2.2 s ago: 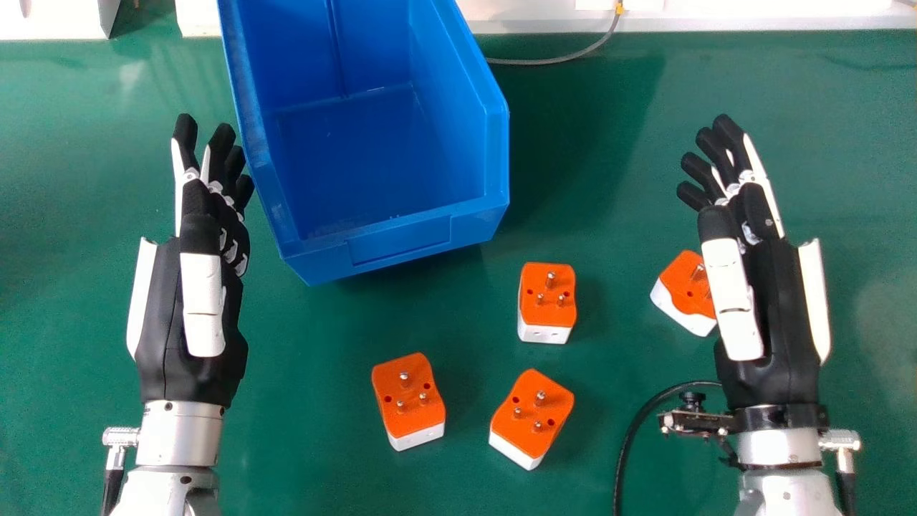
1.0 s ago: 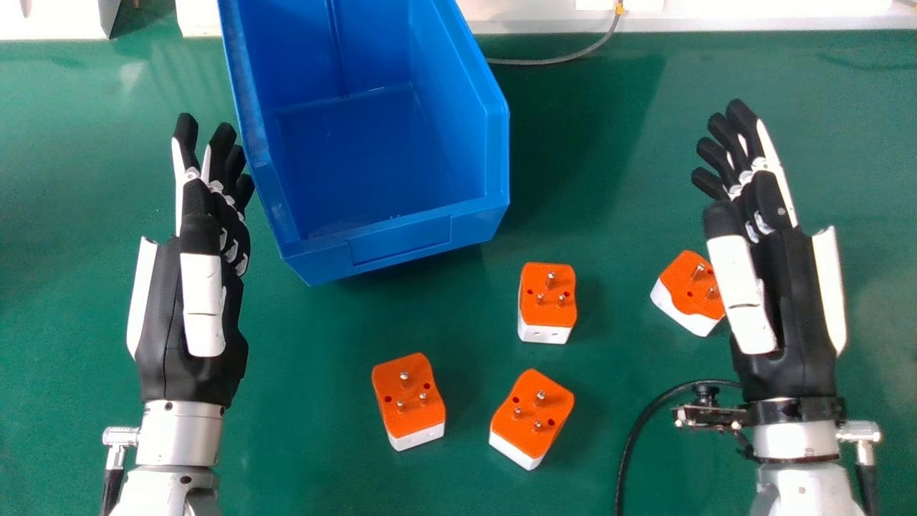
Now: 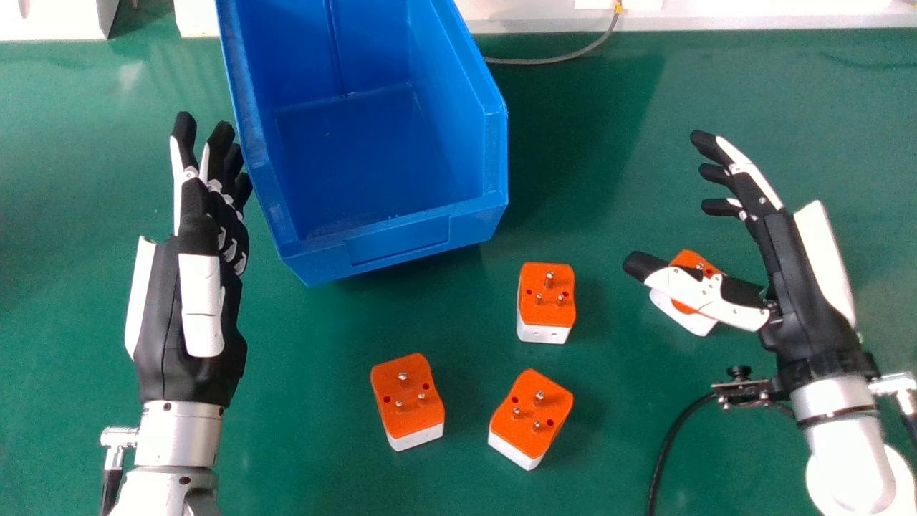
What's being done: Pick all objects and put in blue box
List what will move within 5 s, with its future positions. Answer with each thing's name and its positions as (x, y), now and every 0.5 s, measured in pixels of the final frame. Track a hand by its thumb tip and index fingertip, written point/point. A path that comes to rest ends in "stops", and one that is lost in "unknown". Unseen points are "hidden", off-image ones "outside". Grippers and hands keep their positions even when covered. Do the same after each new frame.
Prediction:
right robot hand: (629, 262)/(695, 136) (629, 279)/(690, 151) (629, 295)/(684, 166) (627, 302)/(680, 171) (624, 307)/(675, 173) (622, 312)/(671, 175) (629, 317)/(669, 181) (645, 330)/(666, 196) (656, 337)/(668, 206) (661, 341)/(666, 229) (661, 343)/(665, 241)

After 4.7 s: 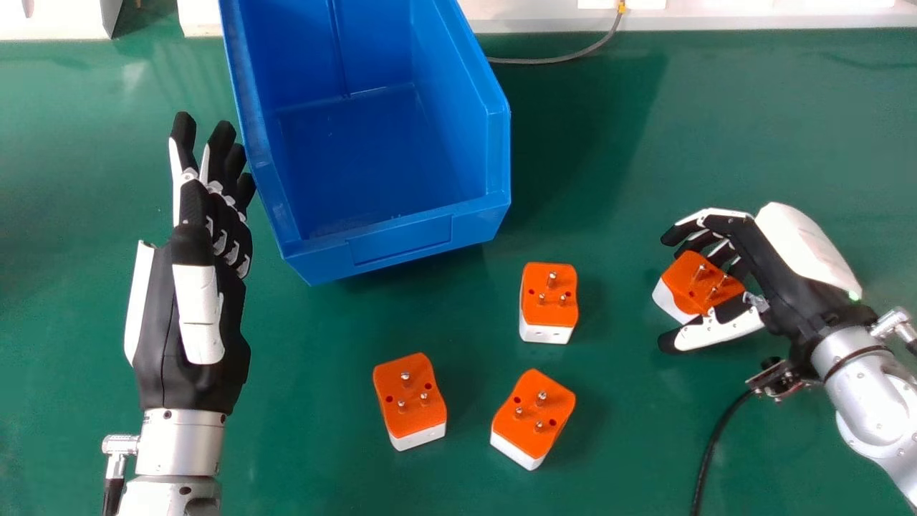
orange and white plug adapter: (693, 292) (693, 292) (705, 310) (707, 310) (706, 301) (695, 266) (668, 201) (649, 126) (619, 86) (550, 48) (487, 33)
right robot hand: (661, 343)/(665, 241) (661, 343)/(665, 241) (659, 335)/(669, 265) (660, 333)/(671, 264) (659, 321)/(671, 255) (653, 285)/(666, 216) (628, 225)/(637, 147) (609, 157)/(616, 67) (578, 120)/(581, 29) (509, 86)/(512, 0) (449, 80)/(450, 0)

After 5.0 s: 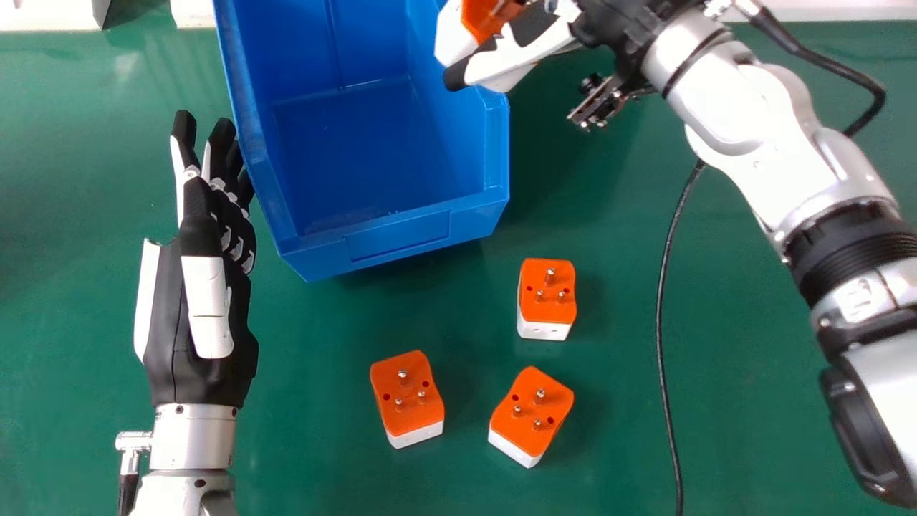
orange and white plug adapter: (487, 33) (457, 27) (426, 52) (424, 93) (422, 133) (421, 166) stops
right robot hand: (449, 80)/(450, 0) (418, 73)/(414, 0) (388, 95)/(374, 4) (387, 97)/(369, 3) (385, 99)/(365, 1) (392, 102)/(367, 0) (430, 112)/(394, 0) (476, 148)/(455, 18) (523, 184)/(515, 35) (569, 221)/(576, 53) (570, 259)/(577, 101)

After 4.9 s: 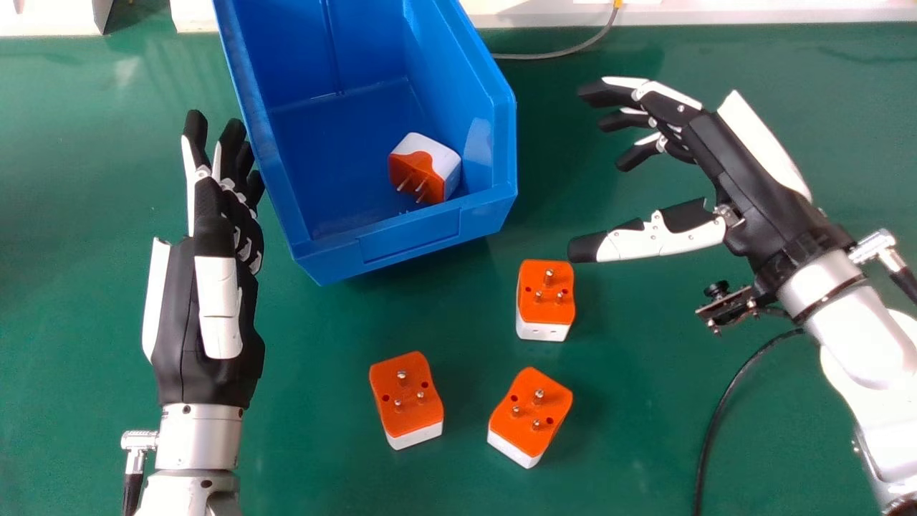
orange and white plug adapter: (546, 302) (546, 302) (546, 302) (546, 302) (546, 302) (546, 302) (546, 302) (546, 302) (549, 311) (555, 322) (557, 325)
right robot hand: (572, 249)/(580, 93) (563, 295)/(563, 135) (545, 351)/(532, 192) (535, 360)/(515, 204) (527, 369)/(500, 217) (528, 370)/(497, 233) (533, 364)/(495, 238) (535, 359)/(497, 245) (535, 360)/(499, 257) (529, 349)/(507, 269) (527, 343)/(511, 272)

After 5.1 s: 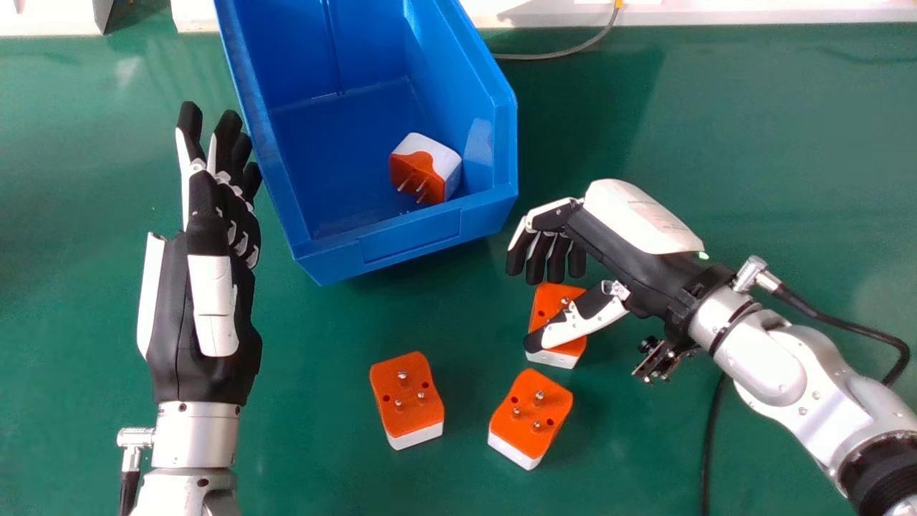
orange and white plug adapter: (557, 325) (552, 327) (547, 327) (546, 321) (547, 320) (548, 319) (549, 314) (544, 281) (541, 223) (521, 157) (489, 90)
right robot hand: (527, 343)/(512, 272) (521, 351)/(504, 288) (519, 360)/(503, 298) (542, 381)/(490, 282) (543, 379)/(500, 289) (544, 378)/(509, 296) (544, 373)/(514, 295) (535, 341)/(508, 261) (528, 288)/(500, 201) (508, 226)/(479, 135) (476, 160)/(449, 67)

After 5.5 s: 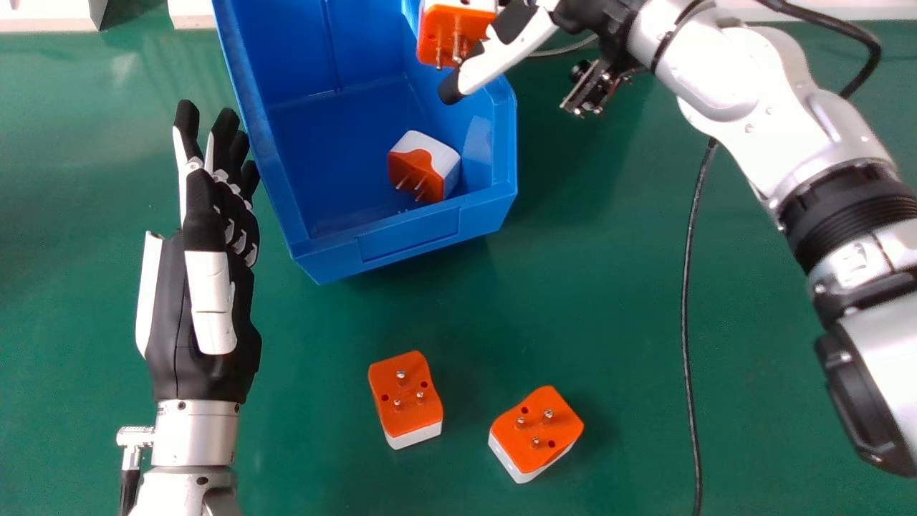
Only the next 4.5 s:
orange and white plug adapter: (457, 23) (418, 16) (390, 29) (369, 58) (363, 93) (355, 178) (346, 172) (337, 166) stops
right robot hand: (444, 95)/(418, 0) (410, 83)/(380, 0) (388, 97)/(354, 0) (374, 129)/(334, 28) (372, 144)/(326, 38) (379, 155)/(319, 18) (412, 168)/(347, 13) (445, 181)/(375, 8) (486, 206)/(422, 20) (529, 261)/(481, 67)

